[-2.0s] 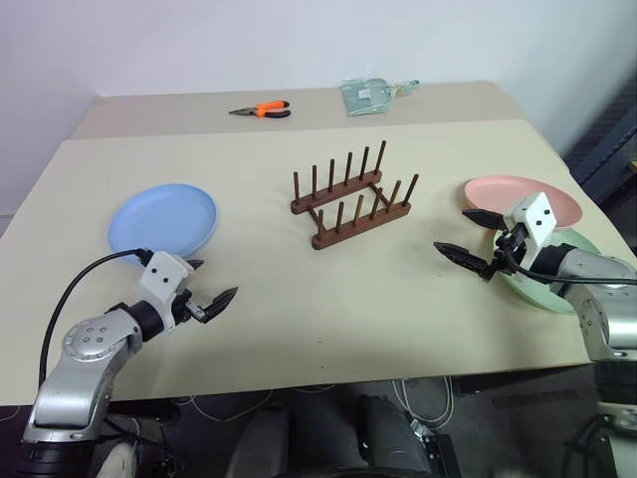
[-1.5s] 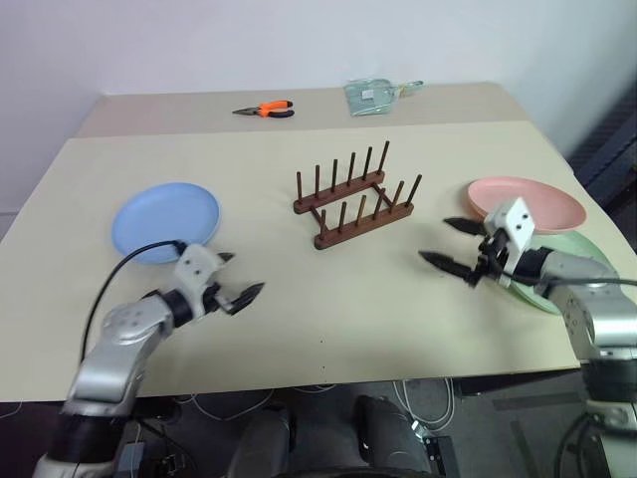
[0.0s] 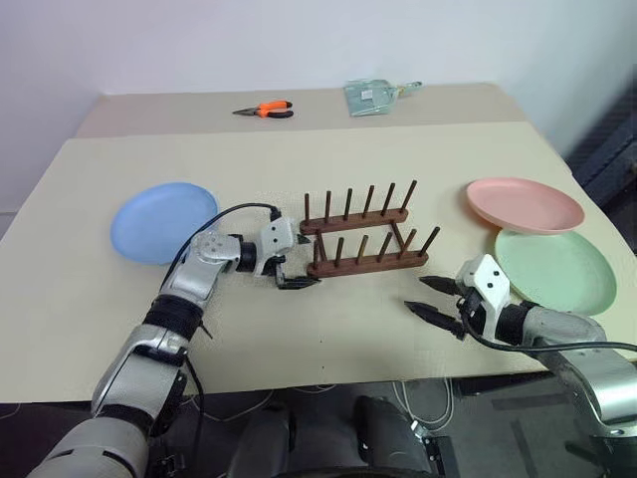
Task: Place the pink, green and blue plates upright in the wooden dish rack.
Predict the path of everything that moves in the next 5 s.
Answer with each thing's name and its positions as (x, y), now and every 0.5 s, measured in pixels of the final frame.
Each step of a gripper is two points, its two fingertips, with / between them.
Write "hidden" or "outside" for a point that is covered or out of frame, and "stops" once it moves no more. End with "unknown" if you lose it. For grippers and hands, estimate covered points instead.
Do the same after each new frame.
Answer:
wooden dish rack: (364, 235) (362, 221) (359, 208) stops
pink plate: (523, 204) (523, 204) (523, 204) (521, 203) (516, 145) (497, 79) (462, 126) (427, 173) (424, 173) stops
green plate: (553, 268) (553, 268) (553, 268) (553, 268) (553, 268) (555, 269) (559, 270) (563, 272) (576, 179) (593, 62) (398, 78)
left gripper: (321, 281)/(312, 241) (328, 266)/(315, 243) (332, 253)/(318, 244) (333, 274)/(326, 264) (333, 275)/(326, 264) (326, 272)/(318, 260) (326, 271)/(318, 259) (326, 269)/(318, 258) (330, 275)/(323, 263) (333, 281)/(327, 269) (330, 277)/(323, 265)
right gripper: (403, 302)/(418, 278) (404, 270)/(412, 256) (405, 243)/(409, 238) (482, 221)/(497, 198) (499, 182)/(506, 174) (493, 119)/(507, 112) (482, 125)/(505, 116) (471, 131)/(503, 121) (530, 98)/(563, 90) (538, 57)/(566, 51) (398, 81)/(410, 79)

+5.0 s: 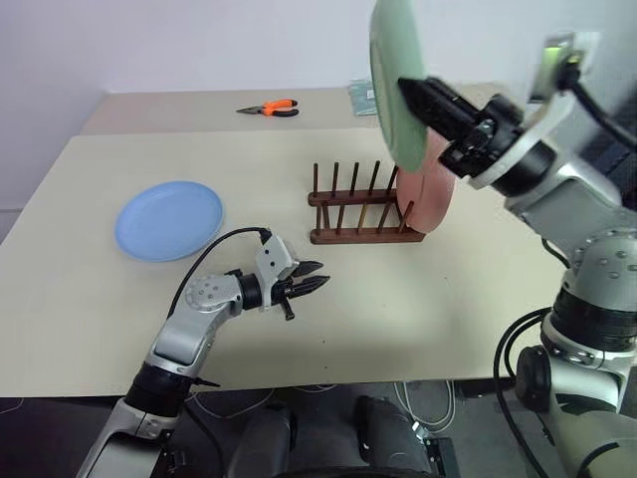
green plate: (398, 78) (374, 128) (370, 141) (373, 159) (375, 172) (371, 172) stops
blue plate: (164, 223) (164, 223) (164, 223) (164, 223) (168, 220) (231, 153) (288, 102) (280, 105) (298, 116) (317, 127) (315, 161)
left gripper: (330, 277)/(323, 265) (326, 279)/(319, 267) (286, 272)/(282, 259) (187, 253)/(192, 241) (127, 246)/(138, 239) (176, 158)/(184, 152) (221, 88)/(226, 83) (56, 46)/(102, 22) (158, 147)/(172, 124) (259, 249)/(243, 227) (284, 270)/(262, 248)
right gripper: (398, 81)/(410, 79) (374, 105)/(385, 103) (360, 121)/(374, 108) (333, 161)/(353, 122) (308, 198)/(331, 137) (295, 198)/(307, 137) (287, 189)/(287, 150) (281, 167)/(280, 159) (295, 141)/(299, 136) (309, 114)/(318, 112) (295, 117)/(308, 114)

